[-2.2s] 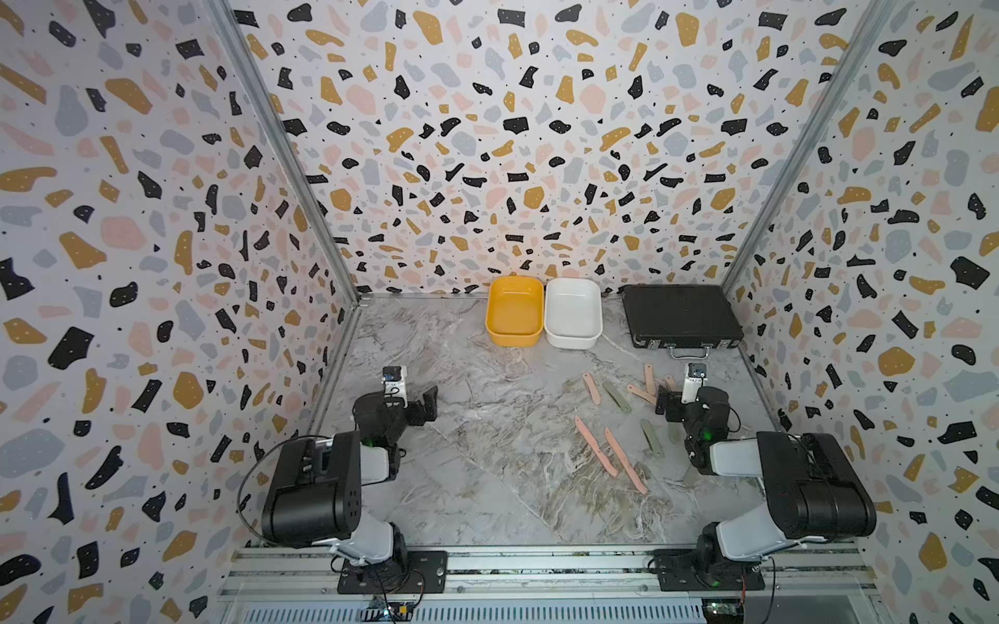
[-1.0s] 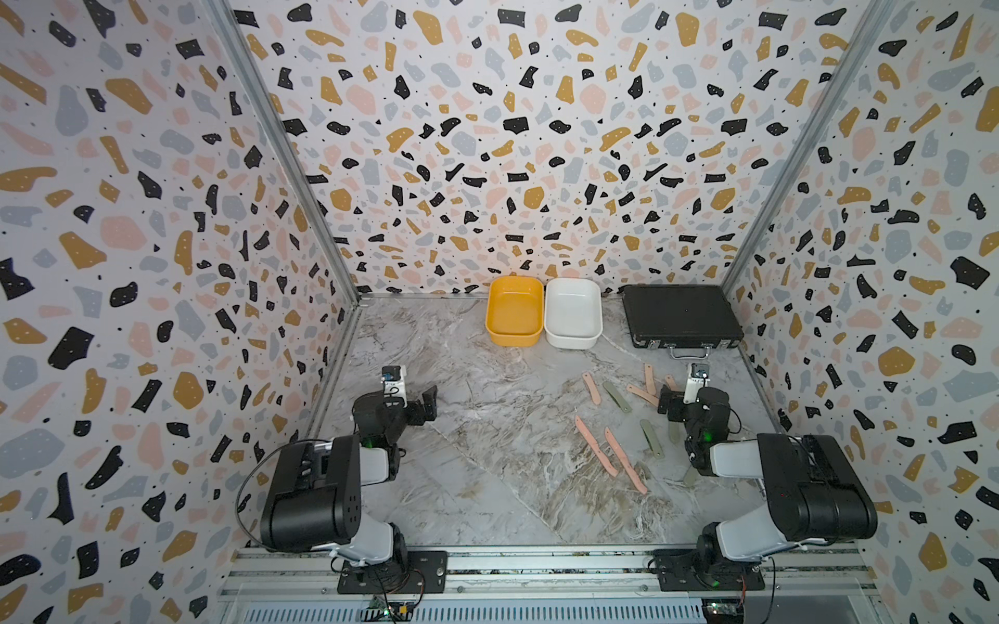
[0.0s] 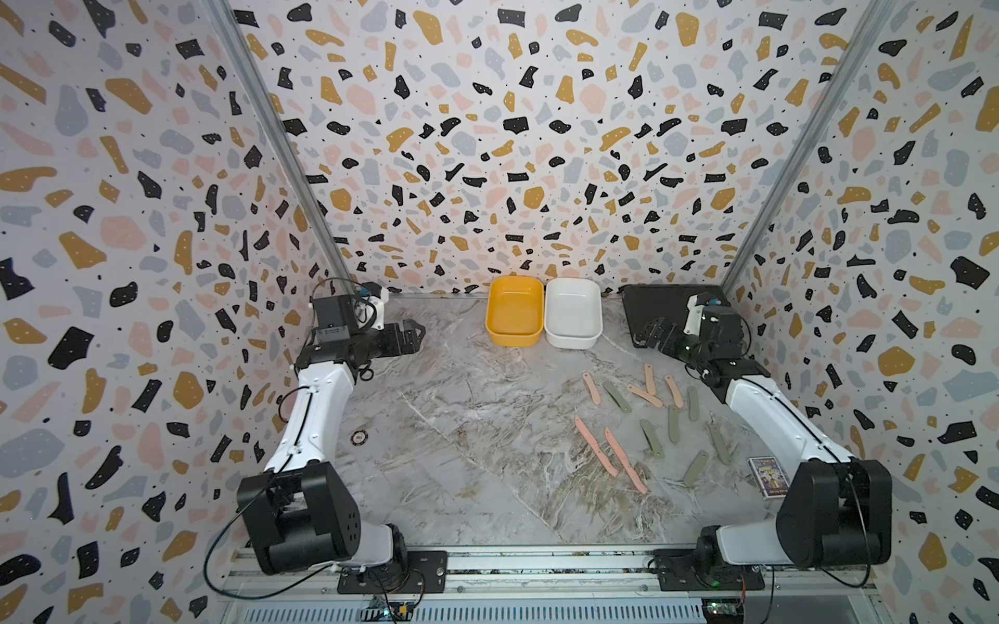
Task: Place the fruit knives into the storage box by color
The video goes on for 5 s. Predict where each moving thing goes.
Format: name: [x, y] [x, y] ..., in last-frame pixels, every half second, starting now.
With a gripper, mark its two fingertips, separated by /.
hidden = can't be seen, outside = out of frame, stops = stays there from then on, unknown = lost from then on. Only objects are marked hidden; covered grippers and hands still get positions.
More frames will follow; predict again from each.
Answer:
yellow storage box: [515, 310] [515, 310] [515, 310] [515, 310] [515, 310] [515, 310] [516, 313] [514, 319] [501, 335] [495, 363] [492, 388]
robot's left gripper: [387, 335]/[423, 331] [409, 310]/[437, 305] [462, 298]/[486, 298] [473, 310]/[495, 311] [488, 318]/[506, 320] [487, 318]/[497, 320] [489, 318]/[492, 319] [486, 321]/[488, 321] [470, 337]/[472, 337] [464, 366]/[466, 366] [454, 393]/[456, 394]
robot's right gripper: [647, 326]/[677, 340] [626, 311]/[654, 321] [602, 299]/[627, 305] [595, 315]/[619, 320] [593, 323]/[616, 328] [592, 330]/[614, 335] [591, 332]/[614, 336] [591, 332]/[614, 336] [590, 331]/[610, 335] [587, 327]/[600, 330] [584, 332]/[589, 333]

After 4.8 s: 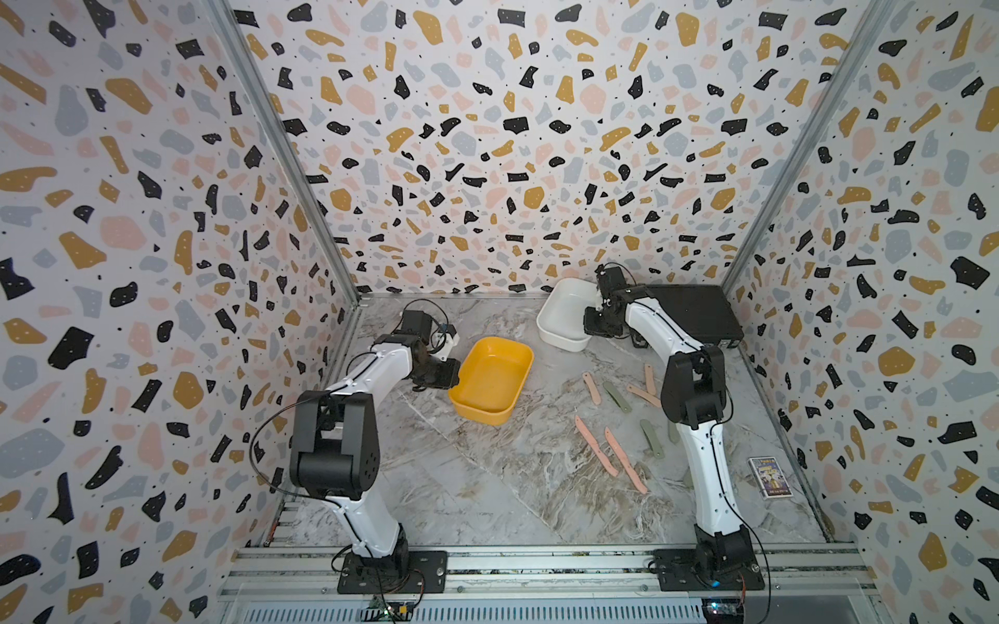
yellow storage box: [492, 379] [492, 402] [493, 415] [493, 422] [493, 424] [493, 424] [493, 424] [494, 425] [499, 427] [510, 427] [521, 427]
white storage box: [570, 314] [554, 323] [541, 337] [536, 342] stops
robot's left gripper: [457, 381]/[459, 382] [454, 401]/[456, 401] [454, 415]/[456, 415] [451, 418]/[460, 420] [433, 388]/[453, 392] [445, 393]/[464, 397] [444, 402]/[464, 406] [446, 413]/[466, 417] [463, 435]/[479, 441] [483, 446]/[496, 453] [496, 454]/[508, 462]
robot's right gripper: [585, 330]/[593, 332] [578, 335]/[582, 336] [566, 352]/[569, 352] [560, 358]/[569, 358] [561, 346]/[584, 345] [536, 399]/[560, 393] [528, 410]/[552, 404] [530, 418]/[554, 412] [536, 418]/[560, 413] [550, 407]/[573, 402] [552, 395]/[574, 391]

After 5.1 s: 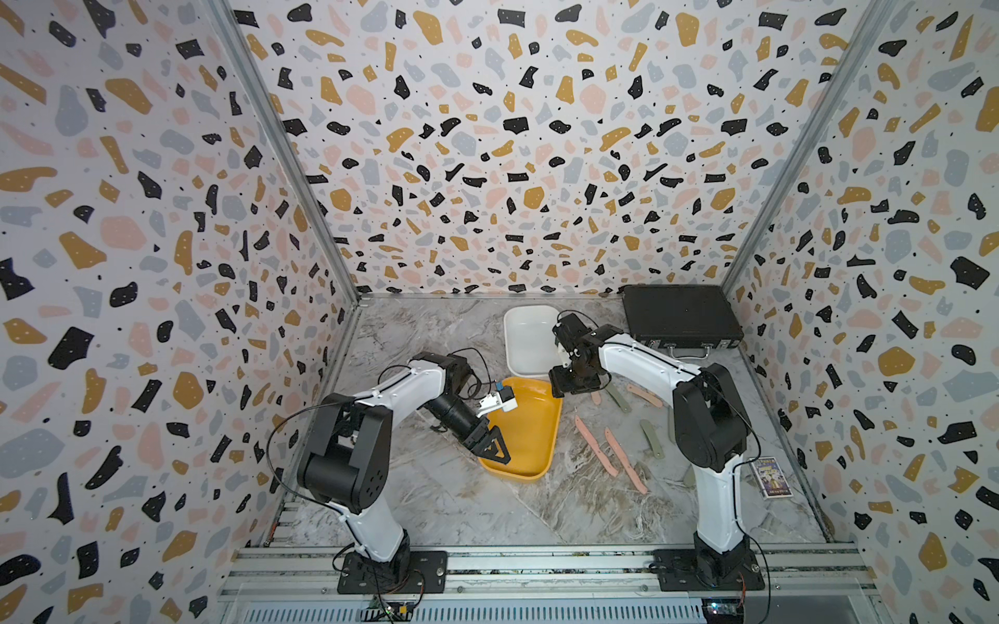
robot's left gripper: [496, 454]/[508, 461] [471, 420]/[487, 429] [469, 430]/[487, 436] [480, 441]/[496, 449] [484, 447]/[500, 456] [470, 433]/[488, 442] [447, 392]/[472, 405] [464, 398]/[483, 407] [474, 407]/[496, 419] stops
robot's right gripper: [553, 394]/[575, 390] [554, 385]/[579, 381] [542, 422]/[566, 416] [538, 423]/[561, 417] [530, 408]/[552, 402] [537, 403]/[562, 396] [573, 421]/[598, 413] [590, 454]/[616, 448] [587, 454]/[611, 449] [595, 463]/[612, 458] [598, 460]/[605, 458]

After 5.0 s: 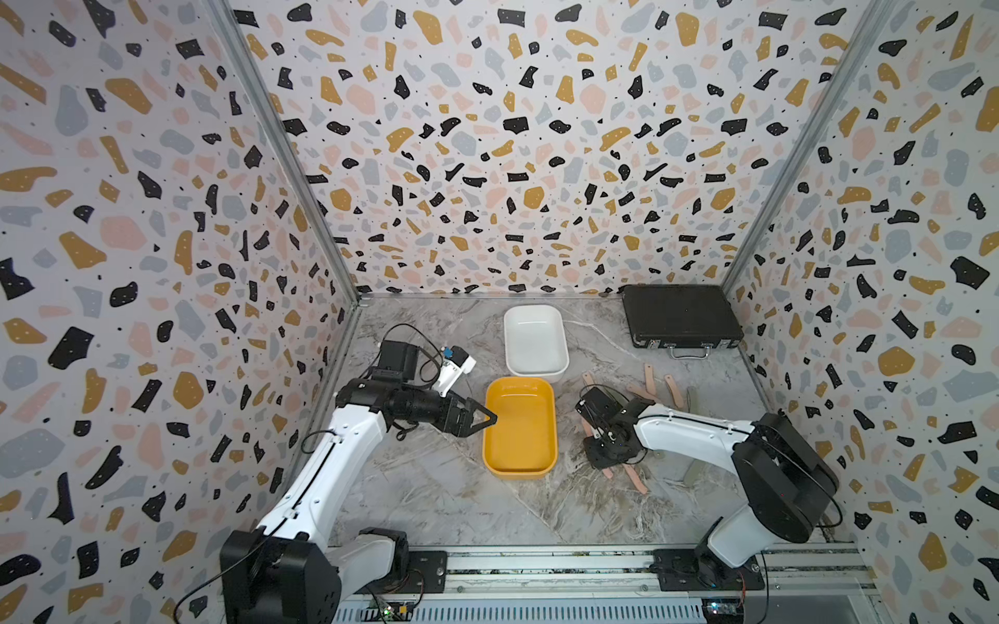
long pink fruit knife: [596, 446] [596, 444] [595, 441] [595, 438] [572, 410] [534, 404] [515, 419] [505, 433] stops
robot's left gripper: [472, 408]/[495, 419] [472, 408]/[495, 419] [471, 409]/[495, 420] [469, 409]/[493, 418] [459, 403]/[484, 410] [456, 403]/[481, 408] [458, 405]/[481, 409] [458, 405]/[481, 409] [465, 390]/[488, 396] [491, 399]/[511, 407] [491, 403]/[511, 411]
robot's right gripper: [598, 460]/[605, 458] [597, 460]/[608, 457] [599, 460]/[606, 458] [597, 452]/[604, 450] [574, 414]/[581, 412] [533, 419]/[539, 416] [514, 434]/[520, 432] [506, 435]/[521, 430] [524, 410]/[547, 401] [585, 443]/[610, 435] [617, 478]/[644, 472]

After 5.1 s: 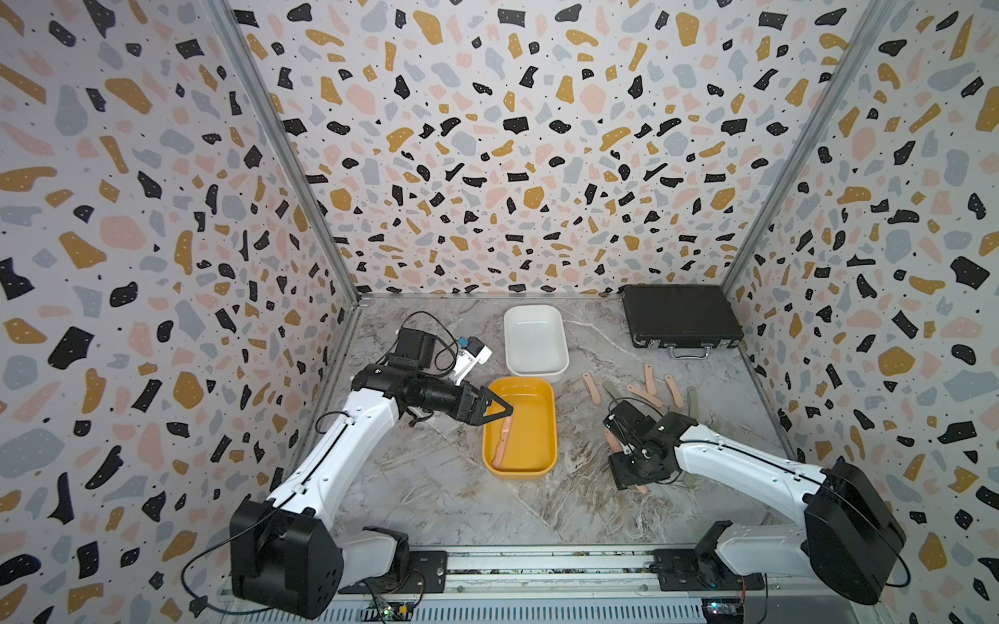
long pink fruit knife: [626, 460] [625, 461] [623, 462] [613, 453] [603, 445] [601, 443] [601, 443] [602, 439] [592, 425] [559, 401] [531, 410]
robot's left gripper: [491, 403]/[511, 411] [491, 402]/[511, 411] [489, 402]/[510, 411] [489, 402]/[510, 411] [488, 402]/[509, 411] [488, 403]/[509, 412] [487, 402]/[508, 411] [483, 400]/[505, 408] [467, 393]/[490, 397] [460, 390]/[483, 392] [459, 390]/[481, 391]
robot's right gripper: [618, 479]/[644, 473] [617, 477]/[641, 473] [620, 476]/[631, 475] [612, 467]/[619, 466] [598, 456]/[610, 454] [600, 459]/[613, 457] [602, 460]/[612, 458] [604, 459]/[611, 458] [597, 445]/[604, 444] [558, 416]/[565, 414] [532, 431]/[539, 429]

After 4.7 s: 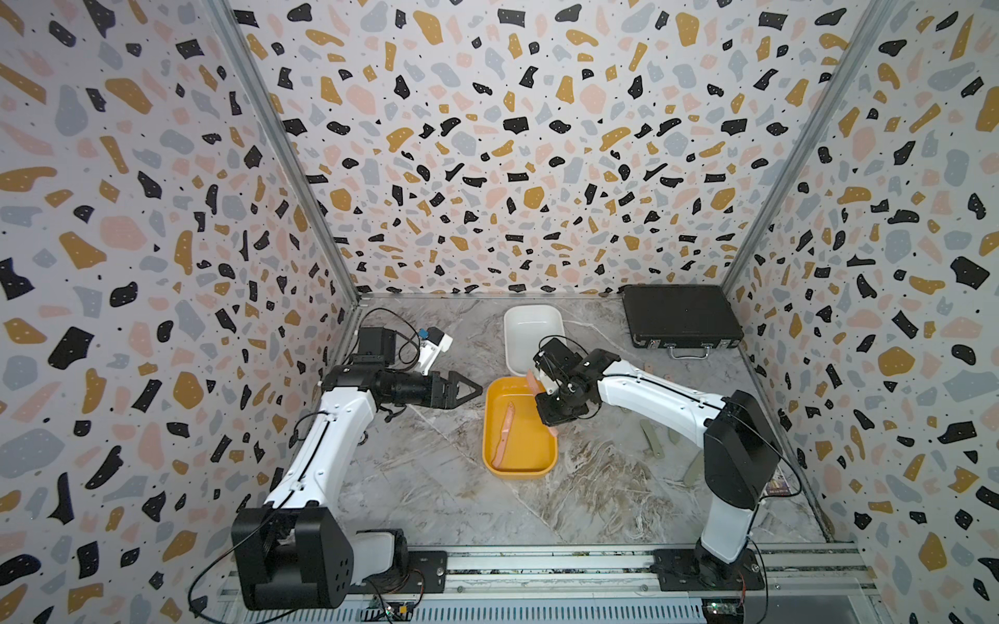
yellow storage box: [520, 426] [520, 426] [520, 426] [520, 426] [520, 426] [520, 426] [522, 427] [534, 431] stops
long pink fruit knife: [503, 435] [503, 435] [503, 435] [503, 435] [503, 435] [503, 435] [505, 436] [516, 441] stops
long pink fruit knife: [542, 401] [524, 417] [521, 426] [521, 426] [521, 426] [521, 426] [523, 427] [534, 430] stops
robot's left gripper: [459, 389]/[481, 391] [460, 390]/[481, 391] [460, 391]/[482, 392] [460, 391]/[482, 391] [460, 390]/[482, 391] [477, 378]/[500, 384] [484, 386]/[507, 391] [485, 387]/[508, 392] [492, 388]/[515, 395] [497, 368]/[519, 374] [501, 374]/[522, 377]
robot's right gripper: [543, 421]/[550, 419] [526, 433]/[533, 432] [518, 437]/[531, 434] [513, 427]/[535, 421] [527, 415]/[550, 409] [542, 412]/[564, 407] [550, 419]/[559, 417] [564, 423]/[568, 421] [570, 424]/[583, 421] [586, 391]/[607, 389] [590, 392]/[609, 390]

